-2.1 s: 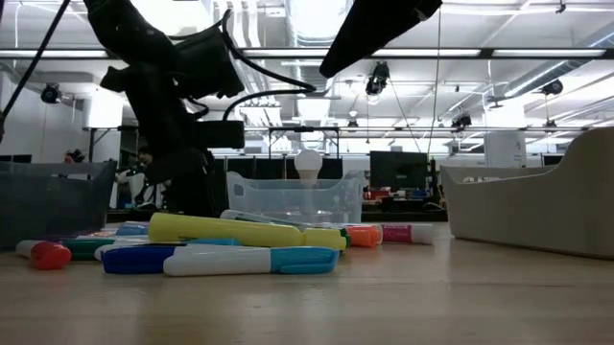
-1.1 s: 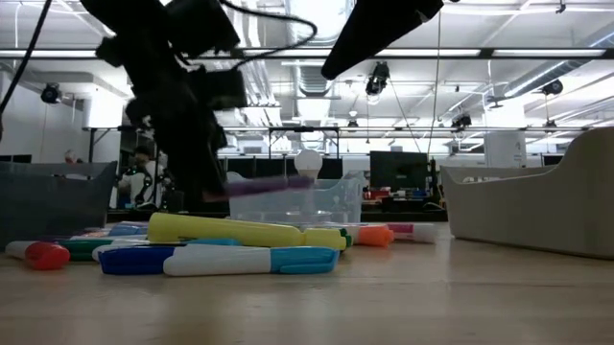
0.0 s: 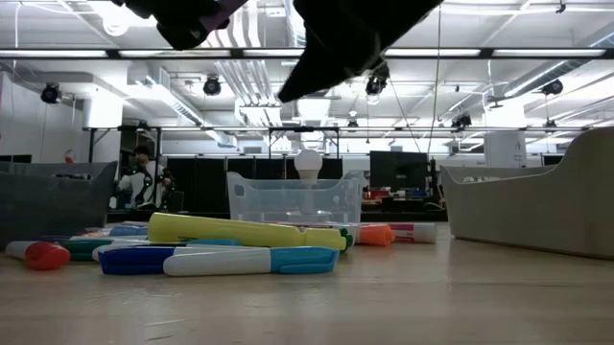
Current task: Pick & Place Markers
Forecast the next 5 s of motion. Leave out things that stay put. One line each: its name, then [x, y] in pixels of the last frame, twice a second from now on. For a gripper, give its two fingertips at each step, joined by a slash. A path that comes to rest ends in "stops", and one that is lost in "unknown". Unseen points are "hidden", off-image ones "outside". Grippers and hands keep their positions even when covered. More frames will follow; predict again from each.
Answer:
purple marker: [230, 3] [211, 1] [198, 3] hidden hidden hidden [411, 46] hidden hidden hidden hidden
robot's left gripper: [224, 18]/[220, 11] outside outside outside outside outside [235, 1]/outside [232, 7]/outside [232, 7]/outside [231, 7]/outside [218, 46]/[203, 20]
robot's right gripper: [281, 98]/[290, 96] [238, 33]/[248, 36] outside outside outside outside [467, 84]/[472, 86] [550, 161]/[554, 161] [528, 160]/[535, 160] [467, 114]/[474, 119] [359, 49]/[363, 59]

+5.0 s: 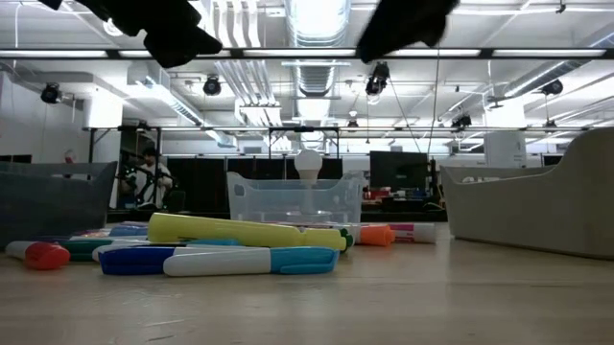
robot's left gripper: [218, 46]/[203, 20] [215, 72]/[201, 50] [226, 60]/[211, 40] [227, 57]/[212, 39] [237, 51]/[228, 38] [240, 56]/[231, 43] [245, 115]/[242, 109] [227, 186]/[224, 188] [228, 206]/[224, 210] [232, 215]/[227, 221] [225, 221]/[220, 227]
robot's right gripper: [359, 49]/[363, 59] [312, 66]/[316, 71] [316, 71]/[319, 70] [331, 92]/[333, 90] [328, 101]/[330, 98] [323, 97]/[326, 95] [303, 22]/[306, 23] outside outside outside outside

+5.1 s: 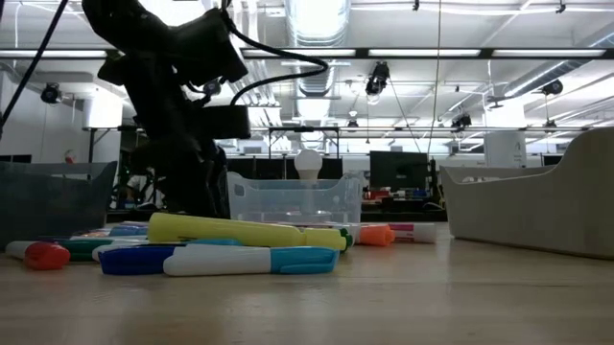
robot's left gripper: [220, 225]/[215, 230] [221, 225]/[218, 228] [227, 222]/[227, 222] [218, 229]/[217, 229] [231, 213]/[226, 216] [227, 215]/[223, 221] [222, 209]/[219, 217] [213, 228]/[209, 235] [212, 233]/[210, 237] [219, 227]/[217, 228] [249, 137]/[247, 135]

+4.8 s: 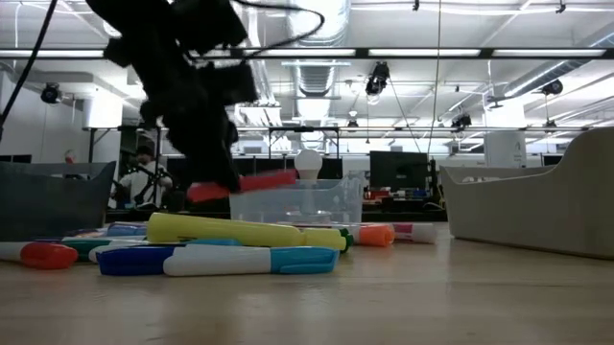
red marker: [242, 185] [248, 52] [240, 13] [252, 18] [254, 17] [252, 16] [268, 28] [341, 61] [461, 99] [557, 127] hidden
robot's left gripper: [239, 186]/[237, 186] [252, 51]/[250, 46] [248, 16]/[245, 10] [261, 21]/[258, 13] [266, 18]/[263, 11] [266, 18]/[262, 8] [271, 22]/[264, 2] [273, 19]/outside [271, 24]/[265, 2] stops
robot's right gripper: outside outside outside/[305, 11] outside outside outside outside [343, 42]/[346, 48] [461, 76]/[464, 81] [539, 102]/[541, 108] [545, 122]/[547, 129]

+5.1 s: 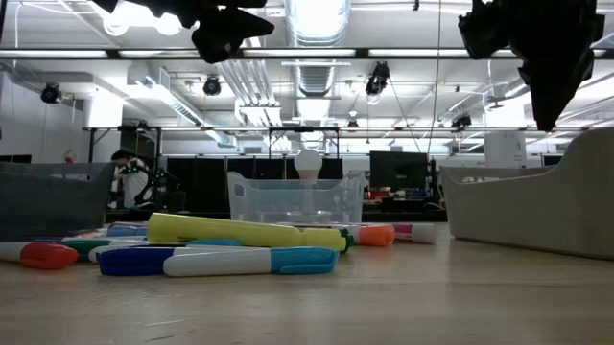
robot's left gripper: [270, 27]/[264, 4] [268, 30]/[262, 7] [251, 59]/[245, 38] [228, 103]/[221, 87] [238, 93]/[232, 76] [236, 97]/[230, 80] [237, 97]/[230, 80] [237, 97]/[230, 81] [231, 105]/[225, 89] [218, 139]/[211, 131] [220, 180]/[212, 179]
robot's right gripper: [543, 121]/[546, 130] [516, 90]/[519, 108] outside/[401, 16] outside outside outside outside outside outside outside outside

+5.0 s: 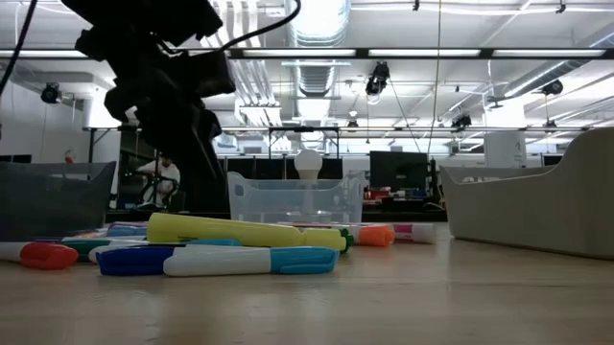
pink marker: hidden hidden hidden hidden hidden hidden hidden [261, 162] [309, 85] [324, 19] hidden
robot's left gripper: [220, 180]/[212, 179] [211, 208]/[203, 211] [208, 196]/[198, 198] [205, 198]/[194, 199] [190, 220]/[177, 223] [184, 242]/[173, 246] [194, 225]/[190, 226] [236, 171]/[232, 171] [310, 104]/[308, 104] [311, 36]/[309, 34] outside

